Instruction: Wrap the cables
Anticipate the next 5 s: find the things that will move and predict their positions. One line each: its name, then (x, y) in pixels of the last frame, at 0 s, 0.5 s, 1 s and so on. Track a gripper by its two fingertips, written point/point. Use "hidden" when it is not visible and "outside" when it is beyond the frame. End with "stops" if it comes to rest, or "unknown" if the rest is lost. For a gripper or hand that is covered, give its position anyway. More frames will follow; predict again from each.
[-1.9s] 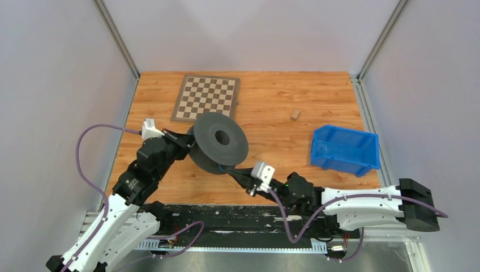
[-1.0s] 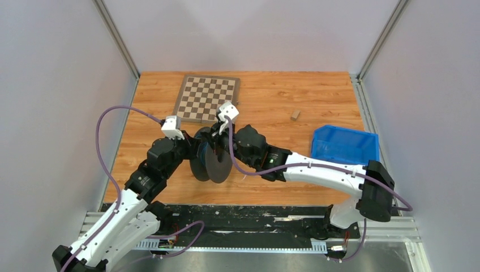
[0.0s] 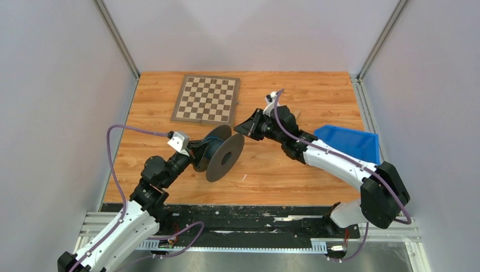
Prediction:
dark grey cable spool: (218, 153) (225, 154) (225, 153) (226, 153) (225, 153) (222, 154) (221, 155) (221, 154) (223, 157) (227, 165) (228, 166)
robot's left gripper: (209, 139)/(209, 139) (216, 141)/(216, 141) (218, 141)/(218, 141) (219, 142)/(219, 142) (219, 140)/(219, 140) (217, 142)/(217, 142) (217, 141)/(217, 141) (216, 140)/(216, 140) (219, 138)/(219, 138) (223, 145)/(223, 145) (223, 145)/(223, 145)
robot's right gripper: (235, 128)/(235, 128) (232, 133)/(233, 133) (232, 138)/(232, 138) (230, 139)/(231, 139) (233, 138)/(233, 139) (236, 140)/(238, 141) (240, 138)/(243, 140) (251, 131)/(254, 134) (263, 141)/(265, 131) (255, 156)/(254, 141) (244, 161)/(243, 156)

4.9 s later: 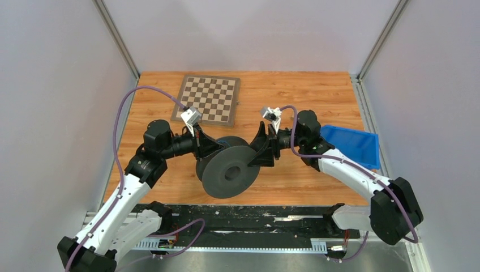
dark grey cable spool: (228, 167) (229, 165) (231, 162) (235, 160) (237, 158) (230, 140) (222, 142) (219, 142) (215, 141) (216, 138) (218, 135)
robot's left gripper: (223, 145)/(223, 145) (221, 144)/(221, 144) (217, 142)/(218, 144) (218, 146)/(218, 147) (219, 146)/(219, 146) (211, 133)/(211, 133) (204, 137)/(204, 137) (202, 138)/(202, 138) (199, 137)/(199, 137) (199, 133)/(199, 133) (201, 132)/(201, 132)
robot's right gripper: (247, 163)/(244, 153) (241, 158)/(241, 158) (244, 150)/(244, 149) (246, 147)/(246, 147) (249, 139)/(249, 134) (269, 136)/(277, 123) (237, 192)/(236, 174) (239, 186)/(236, 175) (243, 164)/(246, 153) (244, 170)/(243, 159) (243, 170)/(241, 161)

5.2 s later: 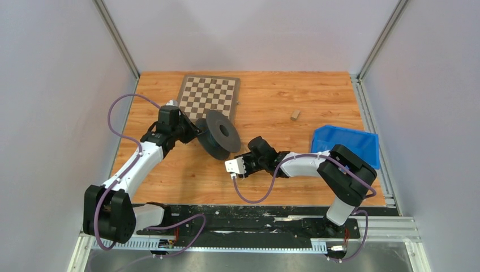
dark grey cable spool: (218, 135) (218, 135) (218, 135) (216, 134) (217, 134) (219, 137) (222, 141) stops
robot's left gripper: (201, 132)/(201, 132) (201, 132)/(201, 132) (201, 131)/(201, 131) (202, 130)/(202, 130) (203, 131)/(203, 131) (207, 132)/(207, 132) (213, 137)/(213, 137) (211, 136)/(211, 136) (211, 136)/(211, 136) (212, 136)/(212, 136) (214, 139)/(214, 139)
robot's right gripper: (241, 166)/(240, 160) (239, 165)/(239, 164) (237, 168)/(237, 167) (222, 160)/(222, 160) (212, 148)/(212, 147) (209, 134)/(209, 134) (214, 129)/(215, 129) (219, 132)/(220, 131) (217, 132)/(217, 132) (215, 135)/(216, 134) (222, 137)/(222, 136)

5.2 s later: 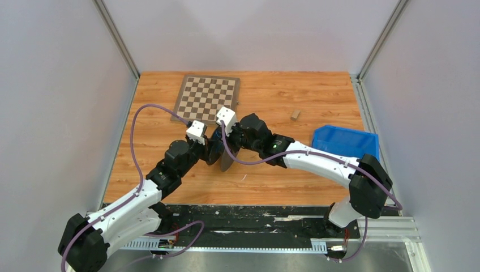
dark grey cable spool: (223, 145) (222, 145) (223, 145) (223, 145) (223, 145) (223, 145) (223, 145) (224, 145) (224, 142) (230, 154) (233, 162)
robot's left gripper: (213, 139)/(213, 139) (214, 139)/(214, 139) (213, 140)/(213, 140) (214, 140)/(214, 140) (214, 140)/(214, 140) (213, 139)/(213, 139) (213, 140)/(213, 140) (213, 139)/(213, 139) (208, 136)/(208, 136) (215, 144)/(215, 144) (217, 149)/(217, 149)
robot's right gripper: (220, 138)/(221, 138) (218, 141)/(218, 140) (216, 140)/(217, 139) (216, 139)/(216, 138) (217, 139)/(217, 138) (215, 139)/(216, 138) (215, 138)/(216, 137) (215, 139)/(220, 134) (227, 140)/(238, 126) (244, 142)/(249, 125) (246, 149)/(246, 141)

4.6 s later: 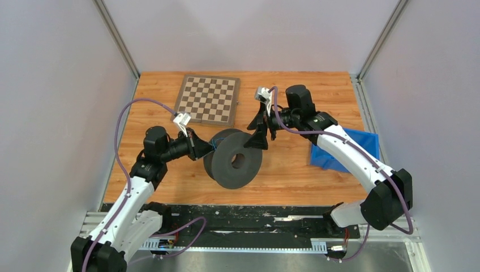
dark grey cable spool: (233, 159) (233, 164) (234, 162) (235, 159) (242, 154) (245, 151) (250, 148) stops
robot's left gripper: (216, 147)/(216, 147) (218, 149)/(218, 149) (218, 146)/(218, 146) (215, 143)/(216, 144) (212, 146)/(215, 146) (202, 140)/(209, 140) (191, 145)/(203, 144) (191, 149)/(206, 151) (190, 146)/(205, 151) (181, 140)/(198, 145) (180, 139)/(197, 144)
robot's right gripper: (244, 145)/(247, 129) (246, 147)/(246, 143) (245, 152)/(245, 152) (246, 148)/(246, 148) (248, 143)/(248, 143) (252, 140)/(252, 140) (258, 132)/(259, 132) (267, 124)/(278, 128) (284, 122)/(304, 122) (296, 140)/(316, 138) (297, 141)/(317, 139)

